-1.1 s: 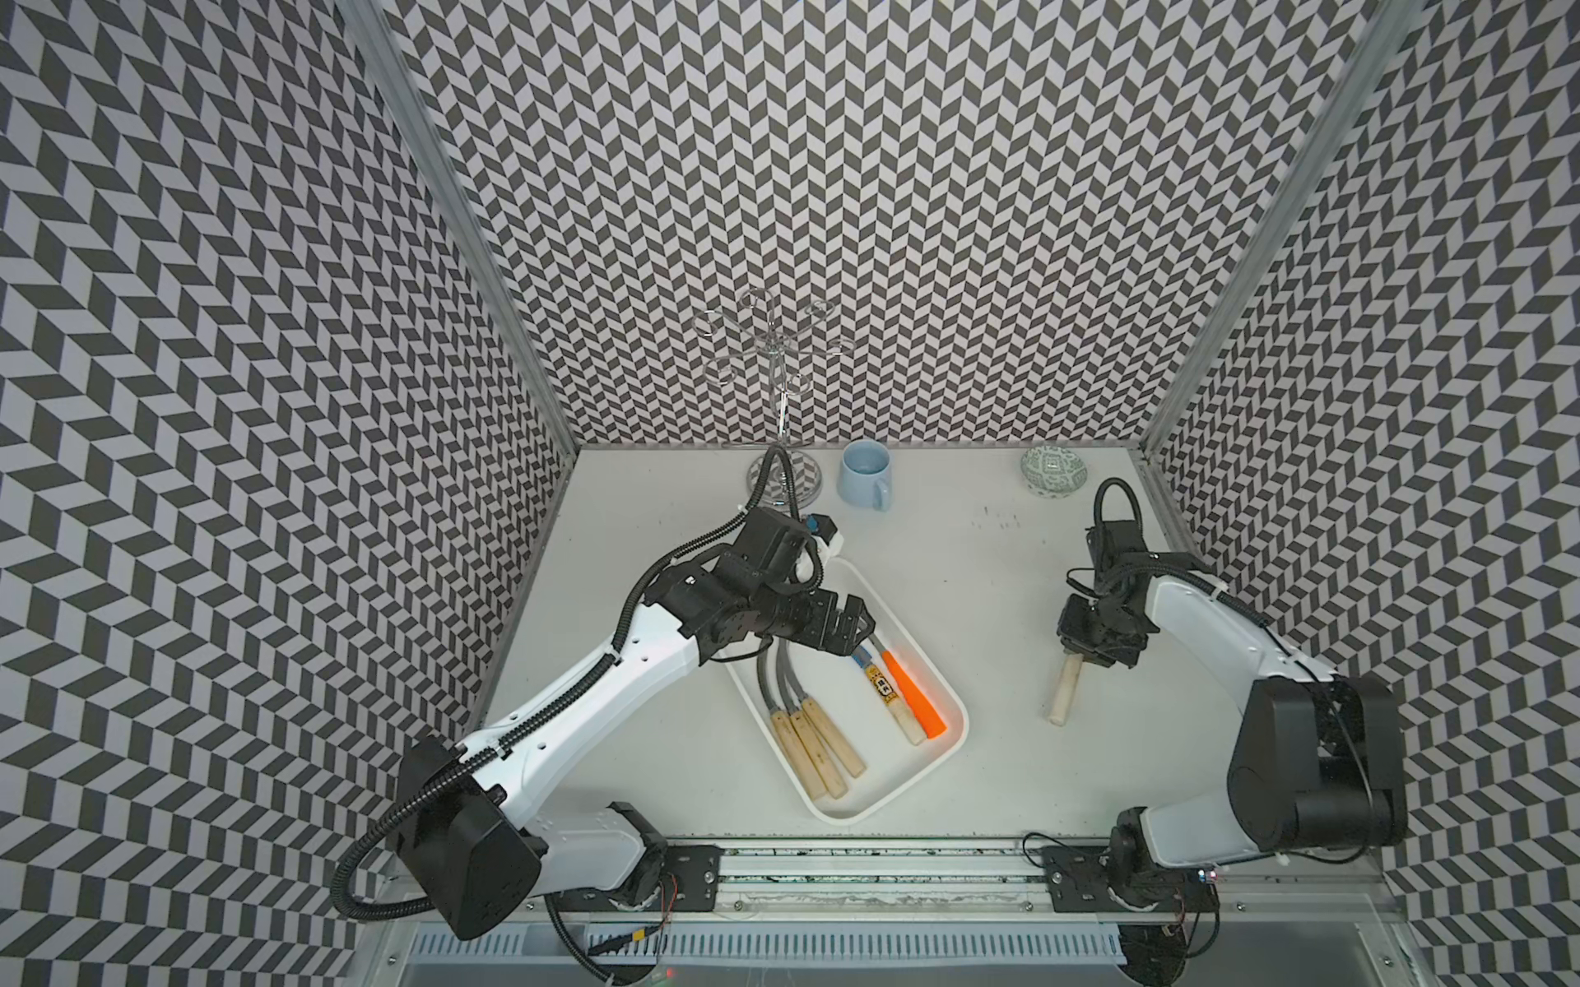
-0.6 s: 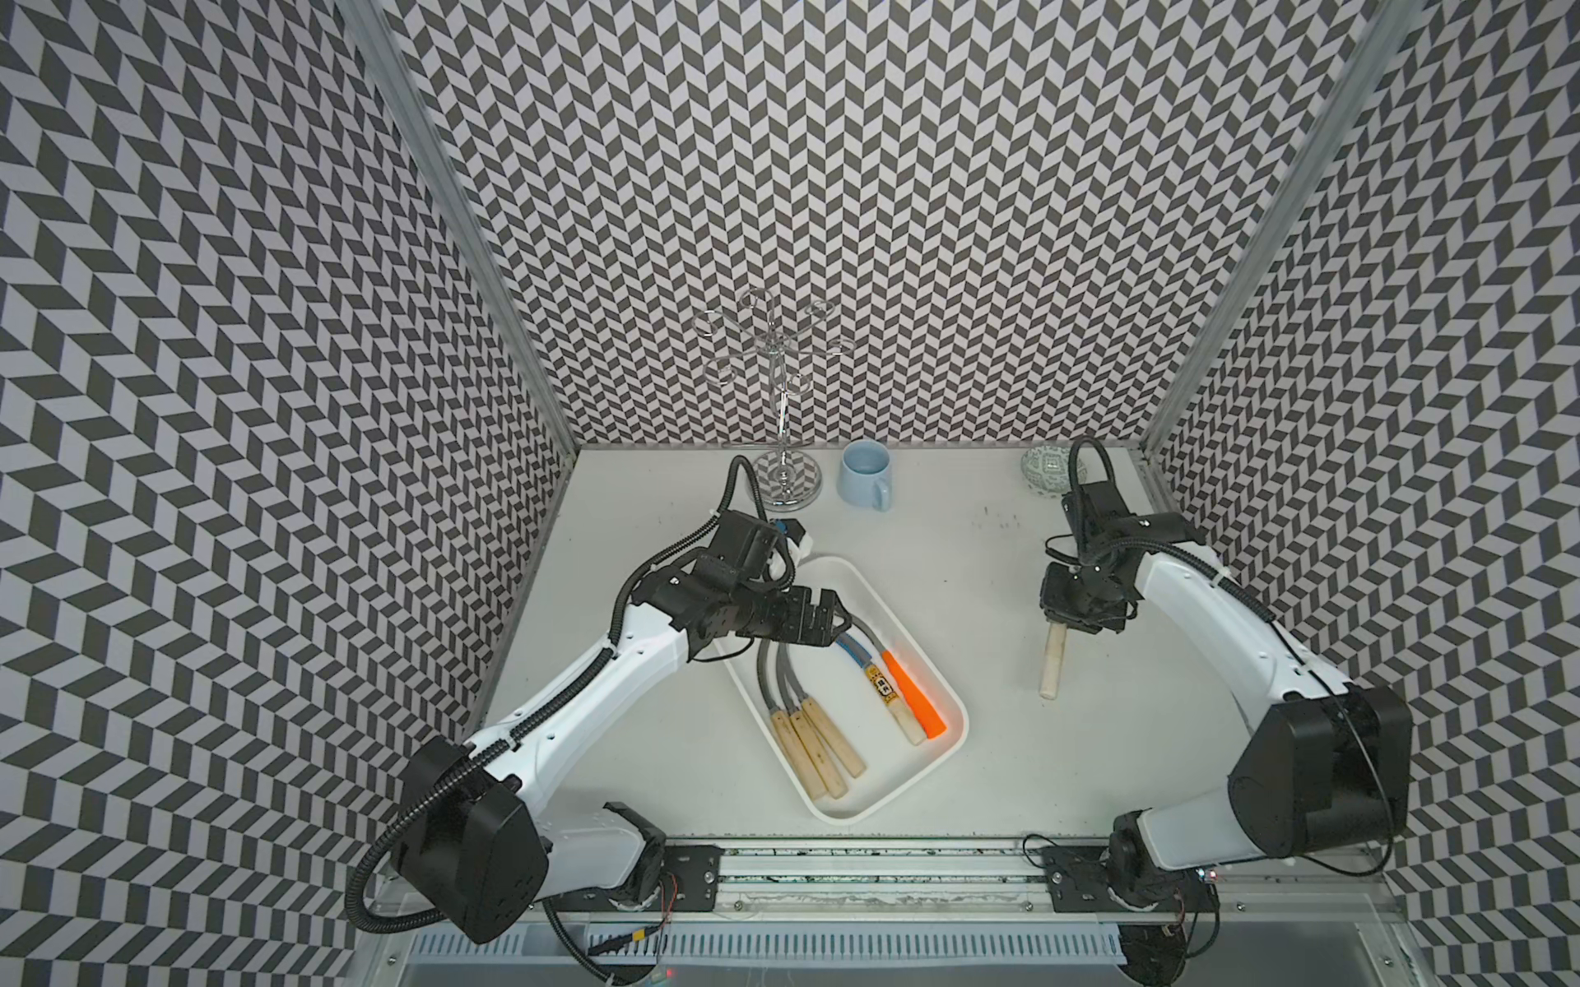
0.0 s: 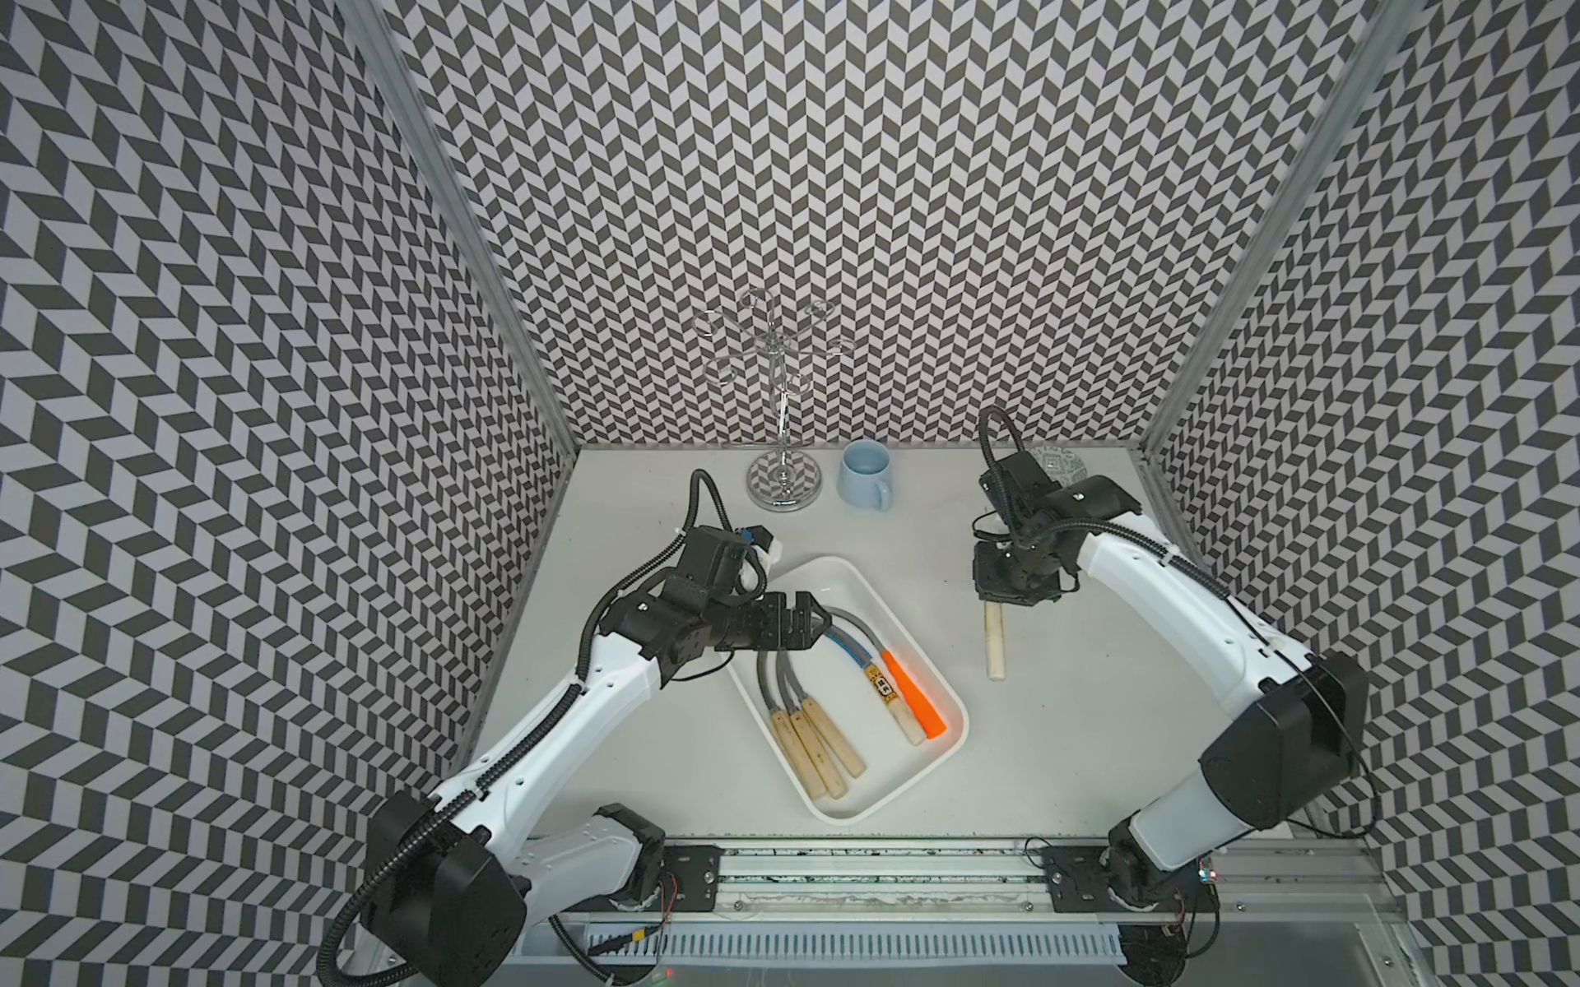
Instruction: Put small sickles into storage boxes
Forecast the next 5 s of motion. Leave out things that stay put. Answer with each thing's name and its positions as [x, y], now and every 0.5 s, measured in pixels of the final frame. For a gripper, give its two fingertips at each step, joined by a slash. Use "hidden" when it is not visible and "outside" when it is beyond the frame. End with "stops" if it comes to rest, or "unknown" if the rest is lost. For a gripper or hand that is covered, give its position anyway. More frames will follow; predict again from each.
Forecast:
small sickle with pale wooden handle: [992, 609] [923, 616] [884, 643] [861, 660] [848, 680] [848, 690] stops
robot's left gripper: [775, 623]/[830, 621] [754, 662]/[808, 645] [735, 681]/[787, 654] [720, 698]/[771, 664] [712, 705]/[764, 667] [711, 705]/[763, 667] [711, 704]/[762, 666] [712, 703]/[762, 664] [714, 703]/[763, 663] [723, 702]/[771, 662] [726, 691]/[775, 652]
robot's right gripper: [983, 595]/[997, 597] [909, 599]/[922, 597] [865, 640]/[878, 635] [843, 653]/[855, 646] [830, 679]/[841, 671] [836, 695]/[846, 686] [830, 692]/[840, 684] [829, 694]/[839, 685] [832, 700]/[841, 692] stops

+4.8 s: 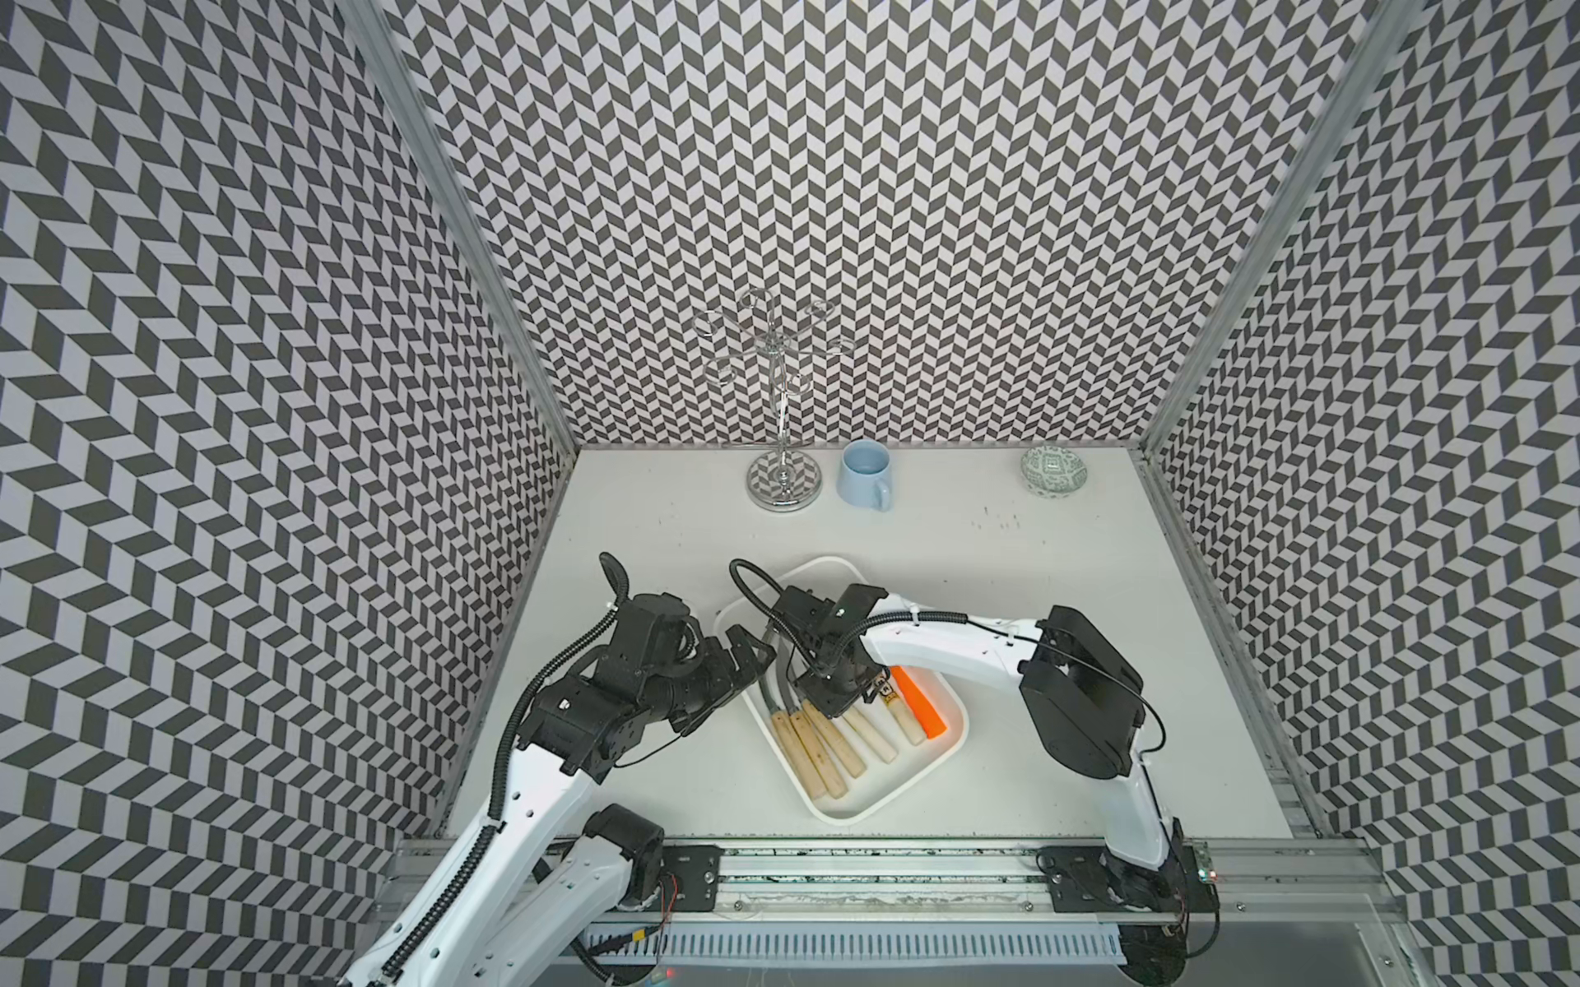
robot's left gripper: [726, 693]/[774, 653] [728, 690]/[777, 651] [726, 692]/[773, 650] [717, 710]/[767, 664] [716, 702]/[765, 653] [723, 684]/[772, 637] [683, 634]/[711, 579] [625, 553]/[663, 510] [603, 605]/[663, 585] [624, 584]/[687, 575] [635, 559]/[697, 558]
robot's right gripper: [830, 703]/[839, 695] [836, 708]/[845, 700] [834, 711]/[844, 702] [824, 717]/[840, 702] [819, 712]/[845, 688] [810, 667]/[858, 622] [937, 559]/[1000, 551] [1077, 506]/[1134, 533] [1078, 551]/[1143, 571] [1051, 587]/[1117, 595] [1046, 551]/[1110, 555]

